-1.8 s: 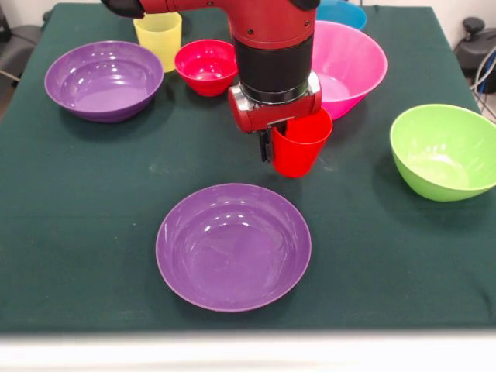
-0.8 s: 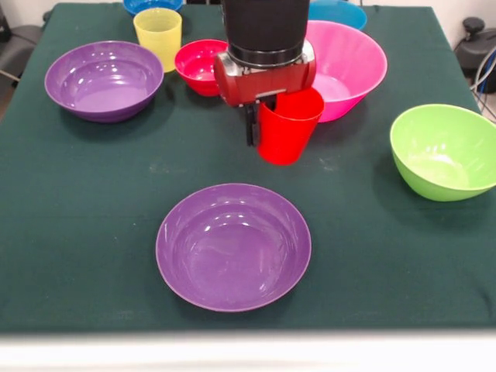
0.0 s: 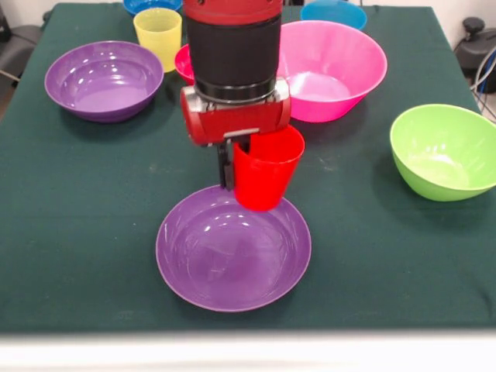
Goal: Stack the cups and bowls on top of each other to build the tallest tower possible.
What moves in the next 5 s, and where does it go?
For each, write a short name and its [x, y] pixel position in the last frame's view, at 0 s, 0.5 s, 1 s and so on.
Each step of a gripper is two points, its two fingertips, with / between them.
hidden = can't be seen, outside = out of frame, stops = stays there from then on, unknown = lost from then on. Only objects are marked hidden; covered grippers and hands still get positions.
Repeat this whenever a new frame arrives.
red cup: [267, 166] [263, 186] [259, 204] [251, 219] [237, 233] [233, 236] stops
robot gripper: [228, 189]/[243, 185] [226, 211]/[242, 207] [223, 230]/[239, 226] [216, 245]/[232, 240] [199, 256]/[237, 244] [194, 258]/[240, 243] [186, 233]/[235, 218] [167, 193]/[221, 178] [166, 141]/[225, 127] [218, 94]/[270, 79] [284, 63]/[325, 53]

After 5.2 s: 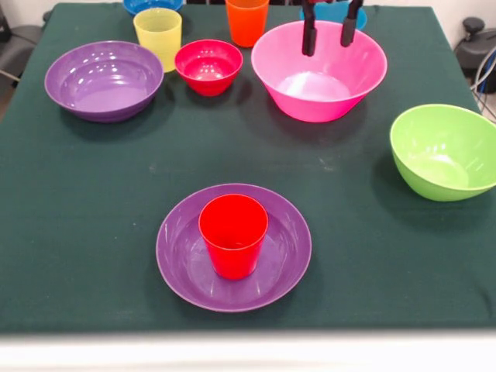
small red bowl: [208, 67] [208, 67] [208, 67] [208, 67] [208, 67] [208, 67] [208, 67] [208, 67] [208, 67] [215, 66] [218, 64]
shallow purple bowl: [104, 81] [104, 81] [104, 81] [104, 81] [104, 81] [104, 81] [104, 81] [104, 81] [104, 81] [131, 75] [130, 75]
robot gripper: [308, 55]/[346, 46] [302, 57]/[338, 49] [285, 66]/[319, 60] [295, 77]/[327, 72] [285, 77]/[318, 71] [256, 75]/[290, 72] [223, 72]/[260, 71] [175, 66]/[215, 66] [124, 67]/[161, 67] [140, 78]/[174, 77] [144, 75]/[178, 74]

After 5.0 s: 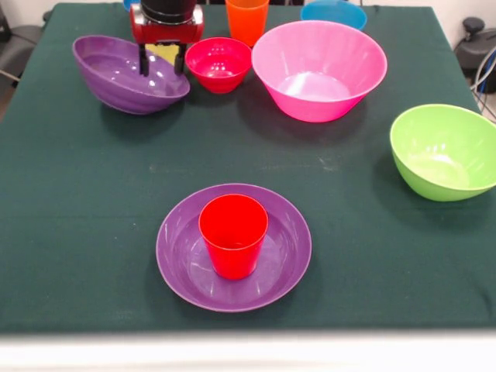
shallow purple bowl: [130, 75] [120, 81] [121, 80] [115, 78] [113, 81] [112, 83] [109, 88] [105, 94] [101, 103] [93, 107] [96, 111]
robot gripper: [144, 75]/[178, 74] [141, 71]/[176, 70] [143, 75]/[178, 73] [134, 83]/[170, 81] [109, 105]/[146, 101] [99, 111]/[137, 108] [86, 116]/[124, 114] [57, 123]/[99, 124] [35, 136]/[78, 137] [25, 155]/[69, 156] [26, 138]/[71, 138]

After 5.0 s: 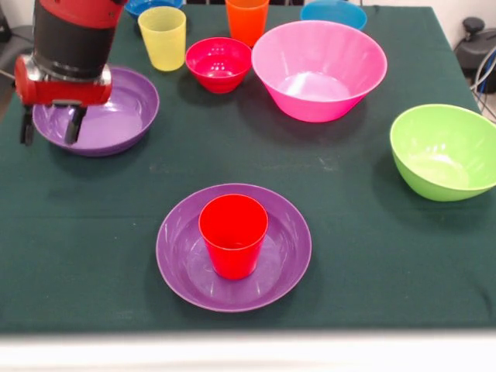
small red bowl: [219, 64] [219, 64] [219, 64] [219, 64] [219, 64] [219, 64] [219, 64] [220, 59] [228, 60] [228, 62] [222, 60]
robot gripper: [26, 144]/[71, 143] [25, 87]/[72, 88] [43, 72]/[91, 73] [113, 62]/[156, 58] [157, 51]/[195, 43] [188, 65]/[223, 56] [206, 77]/[239, 66] [202, 84]/[234, 74] [197, 83]/[222, 74] [201, 80]/[214, 73] [193, 72]/[206, 66]

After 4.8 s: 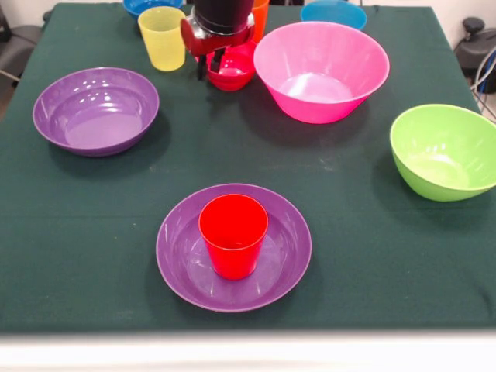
small red bowl: [228, 62] [214, 58] [190, 50] [179, 59] [192, 82] [212, 117] [226, 142] [222, 146] [207, 149] [207, 149] [221, 153]
robot gripper: [201, 80]/[214, 73] [181, 61]/[193, 56] [152, 47]/[165, 44] [134, 53]/[149, 50] [141, 78]/[157, 75] [156, 118]/[172, 114] [169, 150]/[185, 145] [163, 157]/[181, 151] [145, 158]/[165, 152] [144, 157]/[164, 152] [159, 163]/[178, 157]

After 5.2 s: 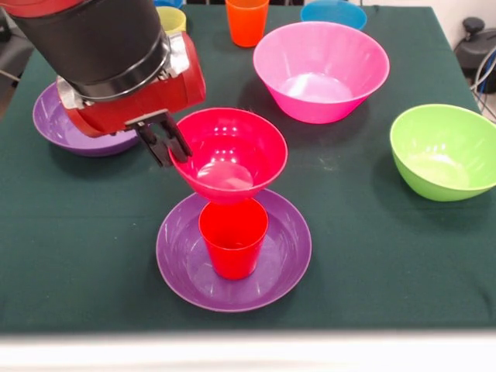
small red bowl: [228, 155] [226, 170] [228, 177] [230, 181] [229, 199] [227, 204] [235, 203] stops
robot gripper: [166, 166]/[184, 160] [164, 179]/[184, 174] [169, 188]/[187, 182] [173, 193]/[191, 188] [173, 209]/[191, 204] [171, 215]/[188, 209] [152, 219]/[204, 205] [150, 213]/[202, 198] [143, 169]/[197, 154] [139, 85]/[195, 71] [183, 75]/[230, 67]

